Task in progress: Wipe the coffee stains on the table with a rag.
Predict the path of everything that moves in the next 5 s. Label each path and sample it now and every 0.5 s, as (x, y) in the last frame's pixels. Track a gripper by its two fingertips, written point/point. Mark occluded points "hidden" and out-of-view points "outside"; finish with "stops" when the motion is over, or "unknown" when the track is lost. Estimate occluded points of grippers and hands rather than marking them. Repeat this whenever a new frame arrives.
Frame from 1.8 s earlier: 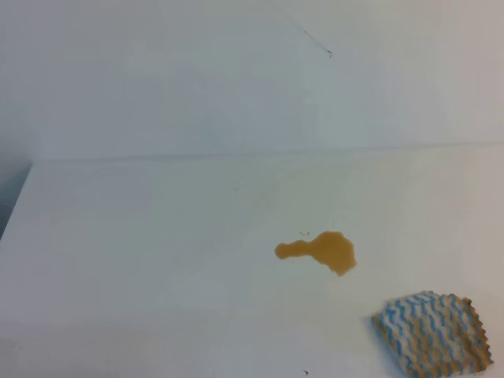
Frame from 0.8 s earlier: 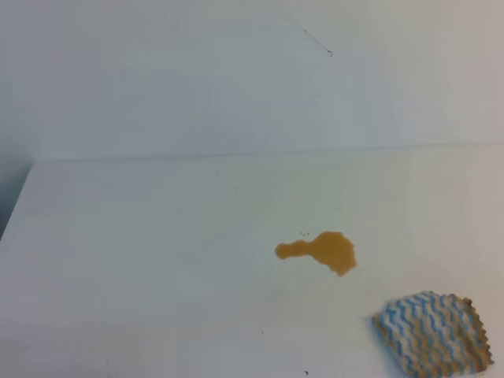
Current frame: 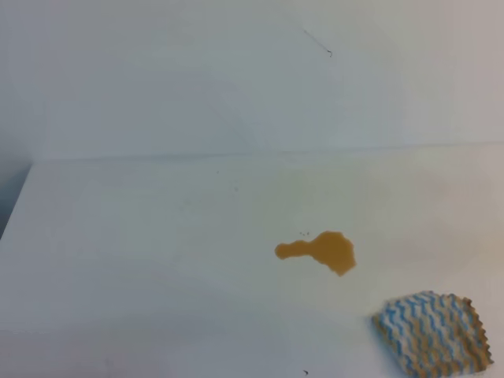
blue and white zigzag rag: (433, 334) (433, 334) (406, 283) (344, 232) (279, 246) (353, 265) (396, 275) (315, 331) (368, 329) (459, 297) (381, 271)
robot's right gripper: outside (465, 326)/(465, 326) (415, 299)/(415, 299) (340, 234)/(341, 234) (266, 269)/(267, 269) (359, 283)/(359, 283) (414, 308)/(414, 308) (310, 355)/(310, 354) outside (496, 309)/(497, 309) (381, 272)/(382, 272)

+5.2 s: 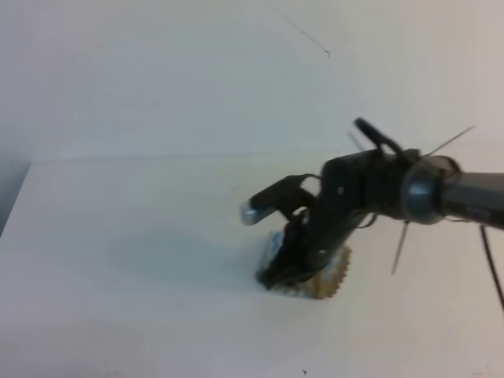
blue and white zigzag rag: (306, 265) (267, 279) (389, 238) (441, 253) (305, 299) (305, 308) (342, 302) stops
robot's right gripper: (300, 281)/(301, 280) (257, 294)/(258, 294) (402, 245)/(403, 245) (435, 253)/(435, 253) (267, 300)/(267, 300) (319, 322)/(320, 321) (407, 214)/(408, 214) outside outside outside outside

